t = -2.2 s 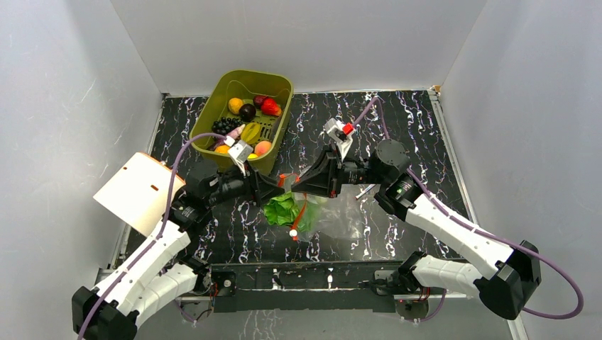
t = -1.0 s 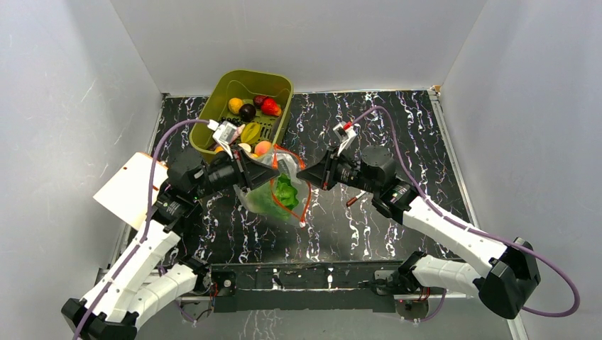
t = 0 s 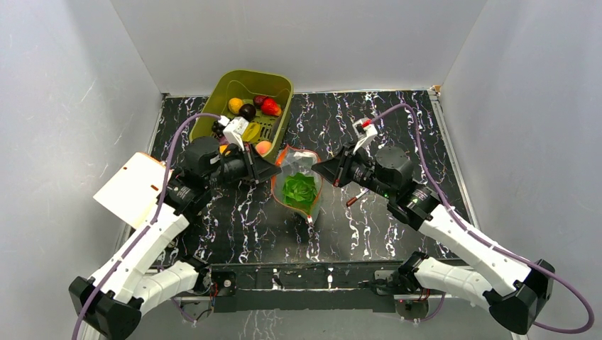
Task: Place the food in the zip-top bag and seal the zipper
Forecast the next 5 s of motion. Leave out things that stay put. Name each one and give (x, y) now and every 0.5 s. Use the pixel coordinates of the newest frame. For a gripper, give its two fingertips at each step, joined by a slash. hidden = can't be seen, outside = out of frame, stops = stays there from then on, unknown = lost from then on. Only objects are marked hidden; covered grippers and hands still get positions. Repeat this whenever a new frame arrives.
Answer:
dark purple plum: (247, 112) hidden hidden (247, 112) (247, 112) (247, 112) (247, 112) (247, 111) (251, 108) (256, 116) (259, 136)
left gripper: (281, 169)/(279, 172) (283, 155)/(277, 162) (284, 141)/(274, 152) (268, 119)/(259, 128) (257, 110)/(245, 116) (257, 110)/(242, 116) (257, 111)/(242, 117) (255, 111)/(242, 117) (258, 107)/(248, 114) (262, 114)/(254, 123) (265, 136)/(257, 144)

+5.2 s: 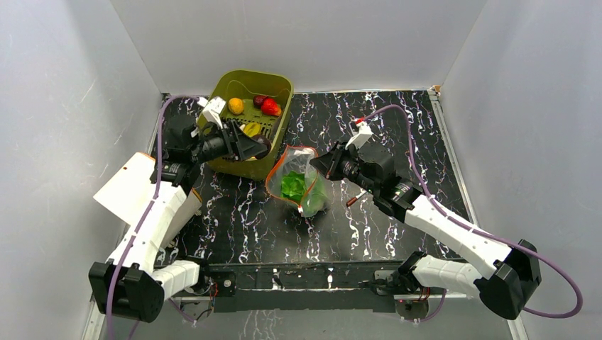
green lettuce: (300, 189) (302, 189) (305, 189) (307, 189) (310, 189) (312, 189) (313, 190) (314, 190) stops
dark purple plum: (261, 146) (270, 160) (281, 174) (285, 181) (287, 182) (290, 184) (291, 185) (292, 186) stops
left gripper: (266, 147)/(259, 154) (275, 156)/(267, 166) (286, 165)/(275, 177) (292, 170)/(279, 182) (284, 155)/(272, 166) (278, 140)/(267, 151) (276, 131)/(267, 142) (274, 123)/(267, 134) (273, 114)/(266, 125) (271, 106)/(266, 116) (270, 100)/(266, 110)

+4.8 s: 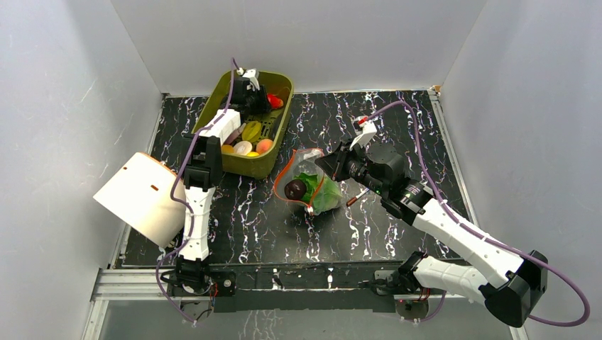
red-orange pepper: (273, 101) (272, 102) (271, 102) (268, 102) (265, 102) (266, 101) (269, 116) (275, 139) (284, 159) (292, 168) (302, 188)
left gripper: (270, 101)/(266, 111) (271, 99)/(265, 109) (271, 97)/(263, 107) (270, 97)/(261, 107) (265, 99)/(259, 109) (266, 101)/(259, 110) (267, 115)/(261, 124) (272, 139)/(266, 147) (281, 160)/(275, 167) (288, 165)/(280, 172) (289, 161)/(277, 169)

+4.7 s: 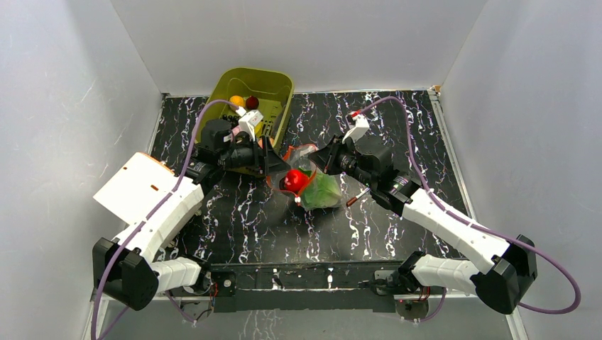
red-orange pepper: (296, 181) (306, 194) (307, 194) (308, 193) (308, 193) (309, 193) (309, 193) (309, 193) (310, 192) stops
small dark red fruit: (252, 102) (252, 102) (252, 102) hidden (252, 102) (252, 102) (252, 102) (253, 103) (254, 104) (253, 100) (263, 107)
left gripper: (291, 166)/(279, 174) (287, 156)/(276, 165) (273, 132)/(265, 142) (261, 108)/(252, 117) (254, 97)/(244, 103) (251, 94)/(242, 101) (253, 97)/(244, 103) (251, 99)/(245, 105) (251, 100)/(246, 106) (249, 97)/(245, 103) (258, 103)/(254, 107)

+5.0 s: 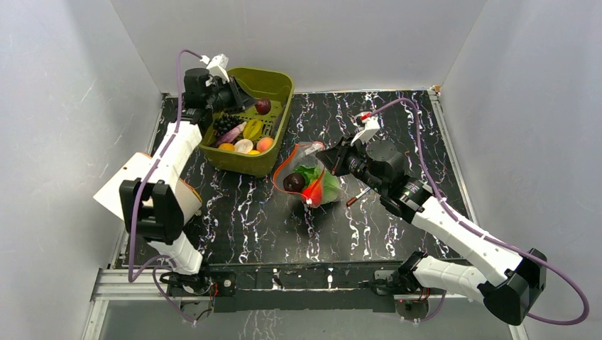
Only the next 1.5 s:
small dark red fruit: (262, 106) (276, 128) (289, 149) (298, 164)
left gripper: (257, 101)/(253, 106) (270, 122)/(266, 127) (282, 143)/(279, 148) (292, 158)/(288, 162)

